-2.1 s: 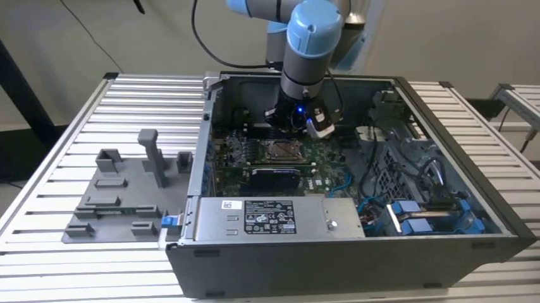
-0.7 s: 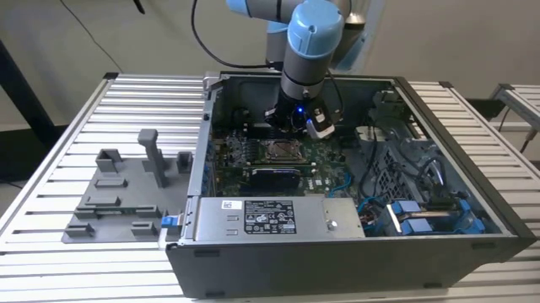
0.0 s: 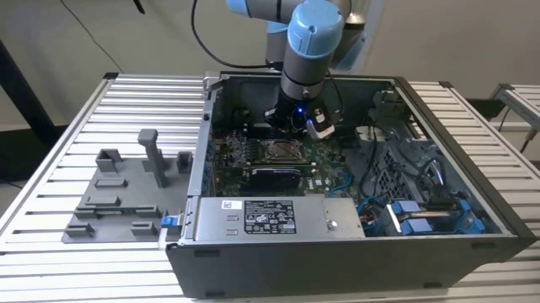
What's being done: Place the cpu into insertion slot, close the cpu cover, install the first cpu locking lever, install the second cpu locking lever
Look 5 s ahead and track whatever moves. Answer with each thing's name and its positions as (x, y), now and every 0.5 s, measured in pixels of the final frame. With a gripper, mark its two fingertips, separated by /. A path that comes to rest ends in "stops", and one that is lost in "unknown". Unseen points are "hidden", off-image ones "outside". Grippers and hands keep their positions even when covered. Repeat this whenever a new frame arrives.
gripper: (288, 138)/(287, 138) (288, 138)/(287, 138) (287, 138)/(287, 138) (287, 137)/(287, 137) (287, 133)/(287, 133) (286, 128)/(285, 128) (283, 124)/(283, 124) (278, 122)/(278, 122) (274, 120)/(274, 120) (271, 118)/(270, 118) (268, 120)/(268, 120)

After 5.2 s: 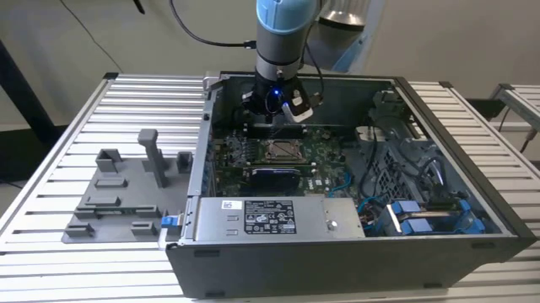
gripper: (268, 122)/(268, 122) (268, 126)/(268, 126) (269, 129)/(268, 129) (269, 131)/(269, 131) stops

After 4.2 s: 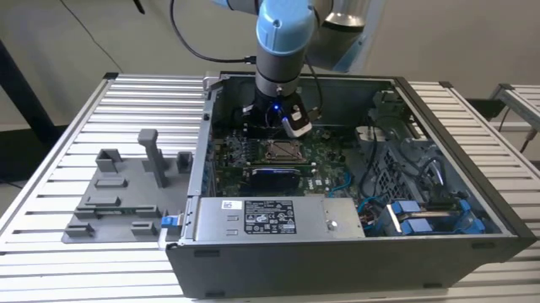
gripper: (268, 134)/(268, 134) (269, 134)/(269, 134) (270, 134)/(270, 134) (271, 134)/(271, 134) (272, 135)/(272, 135) (274, 135)/(274, 135) (276, 135)/(275, 135) (277, 136)/(277, 136) (279, 136)/(278, 136) stops

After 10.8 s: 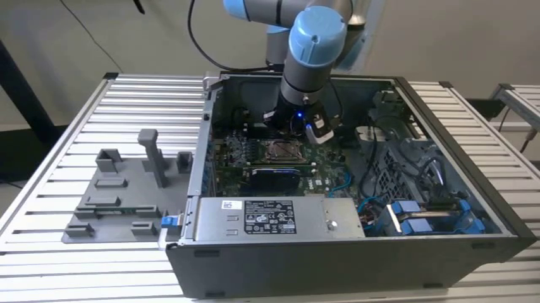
metal CPU locking lever: (284, 140) (283, 139) (283, 138) (283, 137) (283, 136) (281, 133) (277, 132) stops
gripper: (286, 139)/(286, 139) (286, 139)/(286, 139) (286, 140)/(286, 140) (286, 140)/(286, 141) (286, 138)/(285, 138) (286, 133)/(286, 133) (286, 125)/(286, 125) (280, 120)/(280, 120) (277, 122)/(277, 122) (277, 125)/(277, 125) (275, 128)/(275, 128)

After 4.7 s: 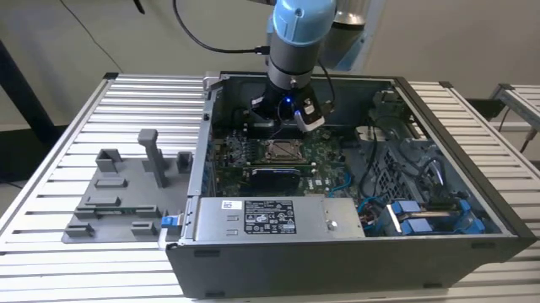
gripper: (277, 126)/(277, 126) (273, 129)/(273, 129) (272, 132)/(272, 132) (272, 134)/(272, 134) (272, 136)/(271, 136) (272, 136)/(271, 136) (274, 136)/(274, 136) (276, 137)/(276, 137) (279, 137)/(278, 137) (281, 137)/(281, 137) (283, 137)/(283, 137)

